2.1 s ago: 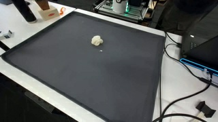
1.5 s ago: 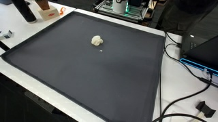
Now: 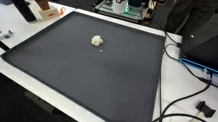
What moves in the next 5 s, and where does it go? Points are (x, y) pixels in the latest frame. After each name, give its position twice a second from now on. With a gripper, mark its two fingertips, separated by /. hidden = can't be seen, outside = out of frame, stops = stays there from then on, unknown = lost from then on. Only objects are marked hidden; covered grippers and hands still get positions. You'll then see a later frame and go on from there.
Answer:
thin wooden stick: hidden hidden hidden hidden hidden (96, 8) (91, 17) (89, 22) (89, 24) (91, 26) (93, 27)
gripper: outside outside outside outside outside (92, 0)/(93, 1) (87, 11)/(87, 11) (86, 17)/(86, 17) (86, 19)/(86, 19) (87, 21)/(88, 21) (89, 23)/(89, 23)

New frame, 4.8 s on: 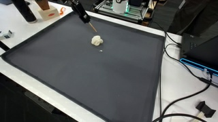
thin wooden stick: (92, 26) (93, 27) (93, 27) (92, 23) (91, 20) (88, 17) (85, 18) (86, 21) (87, 23) (87, 25) (87, 28)
gripper: (88, 22)/(89, 22) (89, 23)/(89, 23) (89, 22)/(89, 22) (89, 18)/(89, 18) (90, 11)/(90, 12) (87, 9)/(87, 10) (84, 11)/(84, 12) (85, 15)/(86, 17) (88, 18)/(88, 20) (88, 22)/(88, 24) (87, 25)/(88, 27)

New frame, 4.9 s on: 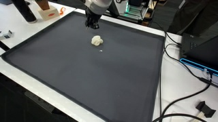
thin wooden stick: (87, 27) (85, 28) (83, 28) (80, 28) (81, 26) (86, 23) (93, 14) (99, 6) (100, 5) (97, 13) (94, 22)
gripper: (88, 25)/(89, 26) (86, 26)/(86, 28) (82, 26)/(83, 28) (80, 25)/(81, 27) (80, 23)/(82, 25) (85, 18)/(86, 19) (91, 8)/(93, 9) outside/(98, 0) outside (94, 5)/(96, 6) (91, 19)/(92, 19)

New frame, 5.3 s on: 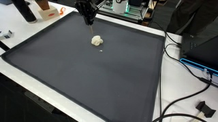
thin wooden stick: (91, 29) (93, 32) (94, 33) (95, 34) (96, 36) (97, 37) (97, 37) (97, 36) (96, 32) (96, 27) (96, 22)
gripper: (89, 24)/(91, 24) (90, 27)/(92, 28) (92, 29)/(93, 29) (93, 30)/(94, 30) (94, 32)/(95, 32) (95, 34)/(97, 34) (95, 34)/(97, 34) (95, 33)/(96, 33) (93, 28)/(95, 29) (93, 22)/(94, 23) (93, 16)/(95, 17)

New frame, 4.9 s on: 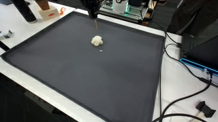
thin wooden stick: (96, 23) (94, 21) (90, 23) (84, 28) (82, 30) (84, 31) (87, 33) (90, 35) (92, 36) (93, 38) (93, 38)
gripper: (93, 17)/(95, 18) (93, 13)/(94, 13) (90, 13)/(92, 14) (82, 24)/(83, 25) (80, 26)/(80, 27) (82, 23)/(83, 25) (84, 25)/(85, 27) (86, 26)/(87, 28) (87, 28)/(88, 30) stops

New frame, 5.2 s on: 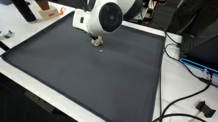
thin wooden stick: (93, 38) (92, 35) (92, 33) (90, 29) (89, 29) (92, 32) (95, 35) (96, 36) (98, 37) (101, 38) (104, 39)
gripper: (86, 29)/(87, 31) (85, 28)/(86, 30) (84, 26)/(85, 28) (84, 25)/(85, 26) (87, 25)/(89, 26) (90, 27)/(92, 28) (93, 30)/(95, 31) (93, 30)/(95, 31) (95, 32)/(97, 32) (98, 33)/(100, 33) (100, 35)/(102, 35)

